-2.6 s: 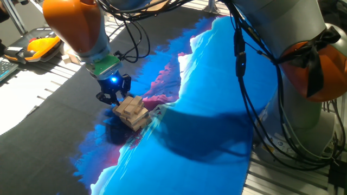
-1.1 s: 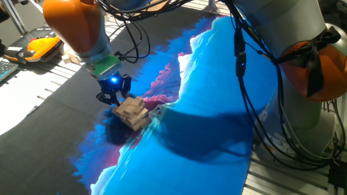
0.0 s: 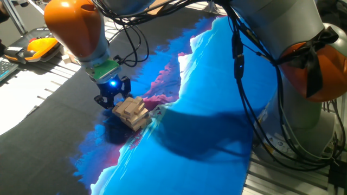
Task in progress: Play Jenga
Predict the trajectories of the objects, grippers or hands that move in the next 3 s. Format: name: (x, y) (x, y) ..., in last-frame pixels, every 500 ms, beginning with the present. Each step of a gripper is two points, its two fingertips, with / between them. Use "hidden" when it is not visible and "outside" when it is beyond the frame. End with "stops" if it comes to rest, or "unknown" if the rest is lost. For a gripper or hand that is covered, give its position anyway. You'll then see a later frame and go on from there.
gripper: (116, 108)/(126, 101) (118, 107)/(124, 103) (118, 105)/(124, 100) (118, 95)/(124, 91) (121, 87)/(126, 83) (127, 82)/(127, 81) (131, 79)/(131, 79)

